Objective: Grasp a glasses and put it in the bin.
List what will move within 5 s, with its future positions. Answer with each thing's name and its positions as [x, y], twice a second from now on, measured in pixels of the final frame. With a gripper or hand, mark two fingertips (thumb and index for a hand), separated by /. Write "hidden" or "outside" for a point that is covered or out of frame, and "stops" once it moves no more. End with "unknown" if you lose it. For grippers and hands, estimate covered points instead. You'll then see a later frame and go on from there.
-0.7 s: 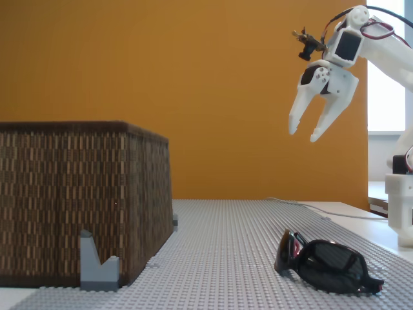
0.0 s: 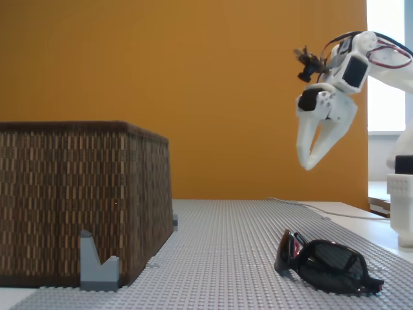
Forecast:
black sunglasses: [325, 263] [325, 263] [326, 263] [328, 263] [320, 258] [270, 179] [205, 101] [166, 102] [188, 130] [241, 140] [294, 151]
gripper: [306, 171]/[306, 171] [344, 209]/[317, 195] [334, 251]/[307, 244] [304, 268]/[280, 259] [293, 274]/[292, 273] [228, 198]/[228, 198] [174, 45]/[174, 45] [134, 90]/[134, 90] [133, 94]/[133, 94] [187, 116]/[187, 116] [263, 167]/[263, 167]

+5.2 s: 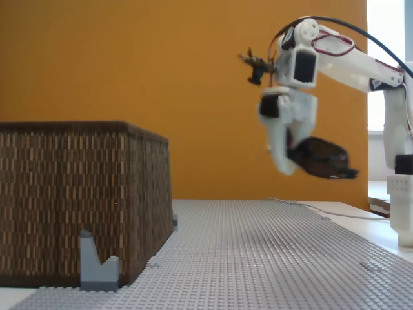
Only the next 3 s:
black sunglasses: [314, 154] [239, 155] [172, 121] [162, 113] [160, 121] [157, 130] [155, 138]
human hand: outside [1, 137]/[3, 149] [17, 113]/[19, 120] [26, 111]/[33, 122] outside outside outside
gripper: [291, 177]/[291, 177] [226, 171]/[226, 171] [136, 94]/[136, 94] [120, 82]/[120, 81] [135, 44]/[135, 44] [122, 119]/[122, 119] [132, 172]/[128, 157]

